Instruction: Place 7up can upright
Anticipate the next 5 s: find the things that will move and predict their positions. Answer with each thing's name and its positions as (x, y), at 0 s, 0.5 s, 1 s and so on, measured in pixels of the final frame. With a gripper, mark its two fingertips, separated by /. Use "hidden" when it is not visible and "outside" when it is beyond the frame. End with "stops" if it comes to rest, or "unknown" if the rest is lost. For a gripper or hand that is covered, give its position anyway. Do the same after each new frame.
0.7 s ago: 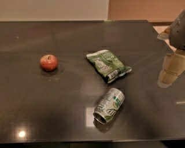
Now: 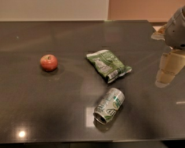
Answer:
silver and green 7up can: (109, 106) (109, 106) (109, 106) (109, 106) (109, 106) (109, 106) (109, 106) (109, 106) (109, 107) (110, 106) (109, 98)
robot gripper: (151, 37)/(159, 86) (133, 41)/(151, 91) (117, 51)/(145, 102) (104, 64)/(140, 118) (97, 76)/(137, 126) (92, 85)/(134, 131) (89, 90)/(132, 133) (86, 94)/(130, 134) (89, 102)/(122, 130) (94, 108)/(114, 125) (92, 99)/(112, 118)

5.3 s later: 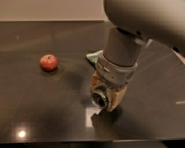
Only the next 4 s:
silver and green 7up can: (108, 91) (109, 89) (110, 86) (113, 87) (116, 88) (119, 88) (120, 88) (120, 87) (119, 86)
robot gripper: (91, 92)/(109, 111) (93, 86)/(107, 104) (94, 79)/(105, 97) (99, 78)/(108, 96) (104, 76)/(111, 95) (108, 75)/(114, 94) (111, 75)/(117, 92) (112, 74)/(118, 91) (111, 73)/(117, 90)

